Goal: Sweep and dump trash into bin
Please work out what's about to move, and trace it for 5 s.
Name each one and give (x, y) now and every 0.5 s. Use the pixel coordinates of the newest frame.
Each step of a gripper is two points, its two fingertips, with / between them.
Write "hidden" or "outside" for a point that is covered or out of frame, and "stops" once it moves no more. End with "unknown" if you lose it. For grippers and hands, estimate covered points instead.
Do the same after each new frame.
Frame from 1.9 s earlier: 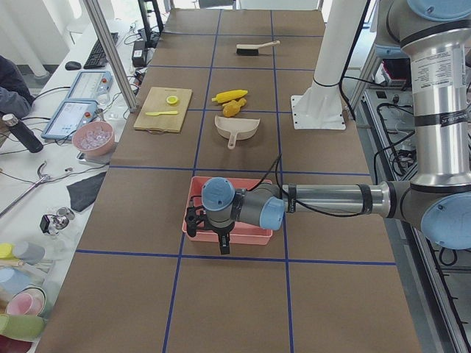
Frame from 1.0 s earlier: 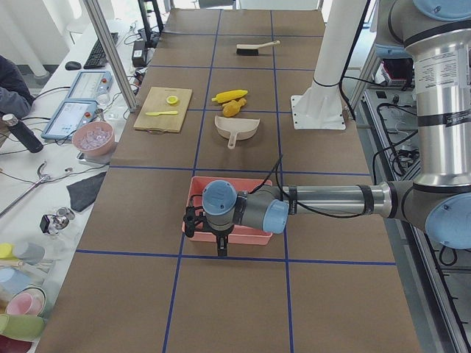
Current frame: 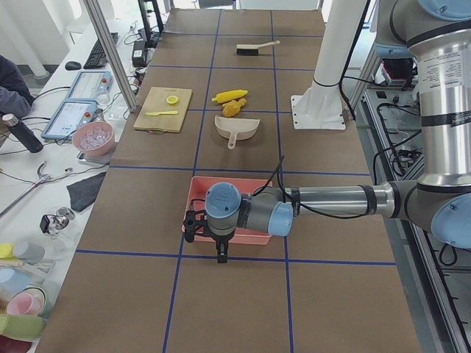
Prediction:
robot's left gripper: (222, 256)/(222, 229) (220, 257)/(220, 231) (223, 257)/(223, 230) (226, 256)/(226, 229) (227, 256)/(226, 229) (230, 259)/(228, 232) (229, 259)/(228, 232) (225, 260)/(225, 233) (225, 260)/(225, 233) (216, 244)/(218, 218) (198, 192)/(206, 172)
robot's right gripper: (235, 0)/outside (234, 0)/outside outside outside (235, 5)/(238, 0) (239, 17)/(241, 13) (248, 28)/(250, 25) (258, 35)/(259, 30) (263, 42)/(263, 36) (267, 47)/(266, 41) (269, 49)/(268, 43)

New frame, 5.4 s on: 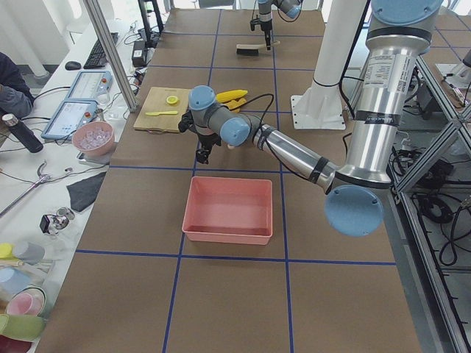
beige hand brush with black bristles: (254, 49) (251, 46) (248, 44) (239, 47) (230, 50) (235, 62) (237, 73) (236, 81) (238, 86) (240, 91) (240, 95)
robot's left gripper: (207, 161)/(219, 145) (219, 140)/(236, 130) (219, 131)/(237, 128) (227, 129)/(246, 130) (232, 129)/(251, 132) (230, 132)/(249, 135) (230, 138)/(249, 140) (223, 137)/(241, 139) (220, 138)/(238, 140) (223, 141)/(241, 142) (224, 142)/(241, 143)
robot's right gripper: (269, 49)/(268, 44) (268, 49)/(268, 46) (263, 45)/(263, 43) (257, 46)/(257, 45) (246, 52)/(247, 50) (251, 63)/(251, 61) (255, 74)/(255, 72) (254, 82)/(253, 80) (255, 89)/(254, 87) (257, 92)/(256, 90) (256, 97)/(256, 95)

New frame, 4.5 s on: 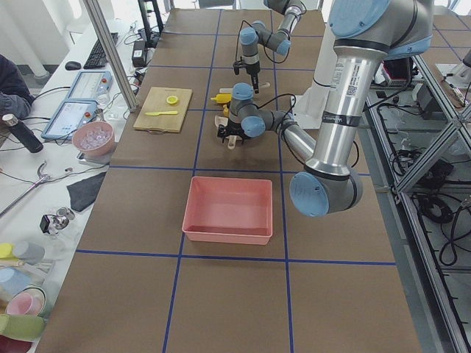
beige hand brush with black bristles: (240, 91) (241, 95) (241, 99) (243, 103) (245, 107) (247, 110) (247, 110) (247, 111) (246, 109) (243, 103) (239, 93)
yellow corn cob: (230, 98) (229, 103) (229, 107) (229, 111) (229, 115) (230, 118) (230, 120) stops
robot's right gripper: (257, 93)/(256, 90) (256, 98)/(256, 95) (256, 101)/(256, 99) (259, 106)/(259, 104) (261, 110)/(261, 108) (262, 114)/(262, 112) (264, 114)/(264, 113) (264, 115)/(264, 114) (262, 113)/(262, 112) (259, 110)/(259, 109) (258, 94)/(258, 92)

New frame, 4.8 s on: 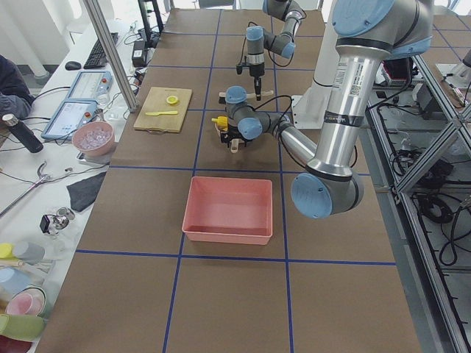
beige hand brush with black bristles: (241, 99) (236, 83) (234, 70) (238, 61) (241, 53) (244, 52) (248, 52) (249, 52) stops
beige dustpan: (236, 134) (234, 134) (232, 134) (229, 133) (227, 132) (227, 132) (227, 132) (227, 131) (227, 128) (227, 124) (226, 121)
yellow corn cob: (230, 122) (229, 122) (227, 122) (225, 122) (224, 122) (224, 122) (224, 122) (224, 120) (224, 117) (223, 113) (222, 110)
robot's left gripper: (229, 146)/(245, 145) (231, 146)/(241, 146) (231, 144)/(237, 144) (228, 139)/(235, 139) (228, 142)/(235, 141) (228, 143)/(235, 142) (229, 142)/(236, 141) (228, 139)/(235, 139) (227, 138)/(233, 138) (227, 136)/(234, 135) (226, 130)/(233, 129)
robot's right gripper: (258, 101)/(258, 99) (255, 85)/(255, 83) (250, 71)/(250, 69) (252, 56)/(252, 54) (258, 54)/(257, 52) (262, 53)/(262, 51) (264, 52)/(263, 50) stops

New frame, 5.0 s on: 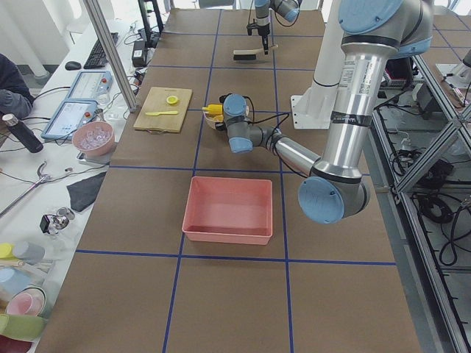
beige dustpan: (227, 120) (223, 130) (219, 140) (215, 150) (234, 180) (246, 198) (258, 214) (256, 221) (255, 226) (250, 216) (239, 189)
yellow corn cob: (222, 110) (219, 119) (215, 128) (212, 137) (230, 166) (242, 182) (252, 196) (237, 199) (230, 198) stops
yellow-brown toy potato: (221, 118) (218, 129) (216, 140) (213, 150) (234, 181) (244, 198) (253, 212) (242, 211) (235, 211) stops
toy ginger root: hidden hidden hidden (227, 144) (246, 173) (259, 189) (270, 203) (261, 202) (256, 203) stops
robot's left gripper: (227, 131)/(234, 130) (225, 124)/(232, 123) (222, 136)/(229, 135) (231, 163)/(239, 161) (254, 194)/(262, 190) (272, 214)/(281, 210) (278, 226)/(287, 222) (279, 233)/(287, 229) (274, 239)/(283, 235) (269, 230)/(279, 226) (253, 209)/(263, 205)
robot's right gripper: (266, 54)/(266, 52) (267, 54)/(266, 52) (268, 55)/(267, 53) (268, 56)/(267, 51) (263, 53)/(263, 46) (251, 40)/(251, 34) (243, 26)/(241, 19) (237, 17)/(235, 9) (233, 13)/(234, 5) (230, 8)/(233, 1) (226, 4)/outside

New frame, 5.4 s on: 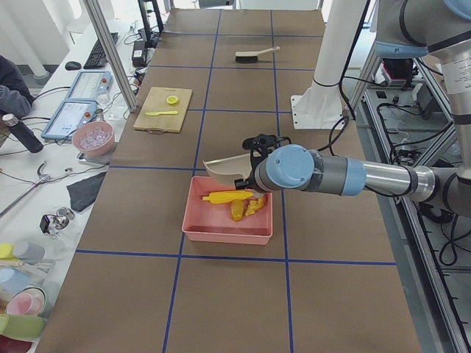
beige dustpan: (232, 170) (252, 148) (247, 134) (242, 127) (238, 126) (234, 125) (235, 125) (238, 126) (239, 127) stops
robot's left gripper: (247, 183)/(257, 182) (246, 158)/(255, 159) (232, 138)/(239, 141) (217, 133)/(224, 135) (217, 129)/(224, 130) (220, 124)/(227, 125) (225, 123)/(232, 125) (229, 129)/(235, 129) (229, 128)/(236, 129) (232, 129)/(238, 130) (233, 129)/(240, 130)

